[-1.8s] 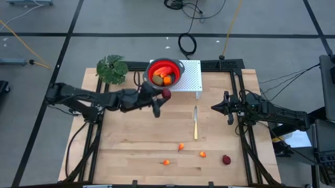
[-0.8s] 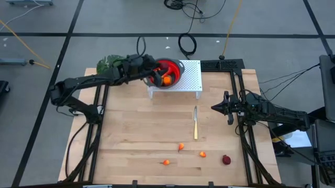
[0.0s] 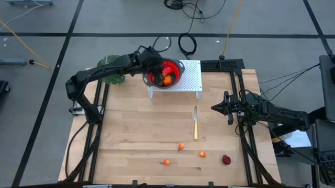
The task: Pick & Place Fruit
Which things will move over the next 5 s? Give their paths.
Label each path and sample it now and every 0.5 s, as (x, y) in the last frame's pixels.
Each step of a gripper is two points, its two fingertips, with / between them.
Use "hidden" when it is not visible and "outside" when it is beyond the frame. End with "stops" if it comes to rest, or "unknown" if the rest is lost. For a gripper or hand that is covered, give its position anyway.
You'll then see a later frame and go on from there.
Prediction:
robot's left gripper: (159, 63)/(163, 69) (158, 69)/(161, 74) (154, 70)/(158, 75) (154, 69)/(159, 75) (154, 62)/(160, 70) (153, 68)/(158, 75) (161, 88)/(162, 88) (163, 97)/(163, 97) (170, 103)/(170, 103) (168, 106)/(168, 106) (159, 107)/(159, 107)

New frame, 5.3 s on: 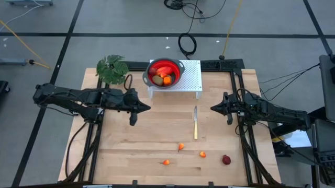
robot's left gripper: (151, 107)/(151, 107) (141, 106)/(141, 106) (134, 105)/(134, 106) (130, 106)/(130, 106) stops
robot's right gripper: (210, 109)/(210, 109) (210, 108)/(210, 108) (210, 107)/(210, 107) (211, 106)/(211, 106) (210, 104)/(210, 104) (206, 117)/(206, 117) (209, 133)/(209, 133) (215, 144)/(215, 144) (227, 155)/(227, 155) (234, 152)/(234, 151) (235, 153)/(236, 148)

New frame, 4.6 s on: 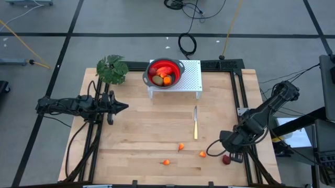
robot's right gripper: (234, 152)/(235, 150) (235, 153)/(237, 148) (235, 154)/(236, 148) (234, 156)/(237, 146) (232, 157)/(236, 145) (230, 160)/(233, 148) (231, 162)/(236, 150) (229, 166)/(238, 156) (225, 165)/(235, 156) (222, 167)/(231, 158) (222, 168)/(230, 158)

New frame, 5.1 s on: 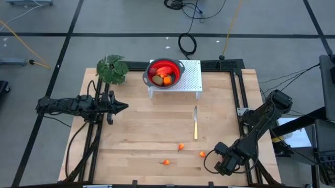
dark red pomegranate: hidden hidden hidden hidden hidden hidden hidden hidden (213, 149) (205, 132) (202, 119)
robot's right gripper: (222, 168)/(230, 158) (222, 168)/(230, 158) (222, 167)/(231, 158) (222, 168)/(230, 159) (223, 168)/(230, 159) (224, 167)/(230, 158) (224, 166)/(230, 158) (225, 164)/(229, 159) (216, 158)/(220, 154) (203, 134)/(205, 131) (200, 117)/(203, 111)

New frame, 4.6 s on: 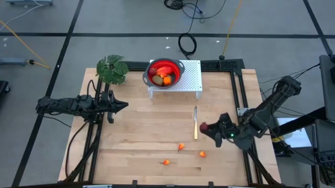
dark red pomegranate: (204, 128) (202, 117) (201, 107) (199, 96) (200, 92) (196, 90) (189, 89) (184, 76) (176, 70) stops
robot's right gripper: (202, 131)/(204, 127) (200, 114)/(202, 108) (198, 103)/(202, 95) (198, 98)/(202, 91) (197, 97)/(202, 90) (192, 95)/(195, 88) (188, 92)/(189, 86) (182, 80)/(185, 75) (173, 73)/(176, 68) (173, 75)/(176, 70) (173, 76)/(176, 71)

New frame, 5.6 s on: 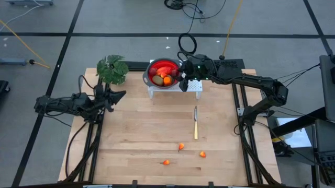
dark red pomegranate: (175, 73) (170, 77) (165, 81) (163, 84) (162, 84) (162, 84) (162, 83) (162, 80) (160, 76) (161, 74) (164, 73)
robot's left gripper: (126, 92)/(126, 92) (134, 83)/(135, 86) (150, 78)/(152, 84) (159, 78)/(162, 83) (164, 81)/(167, 87) (165, 81)/(167, 86) (165, 81)/(167, 85) (164, 78)/(166, 81) (163, 73)/(165, 78) (162, 74)/(165, 78) (167, 71)/(171, 76)
robot's right gripper: (173, 77)/(175, 71) (169, 79)/(171, 72) (163, 85)/(165, 76) (162, 87)/(163, 79) (161, 88)/(163, 79) (161, 88)/(163, 79) (162, 89)/(163, 80) (164, 90)/(166, 79) (175, 87)/(177, 79) (183, 82)/(183, 82) (193, 87)/(193, 86)

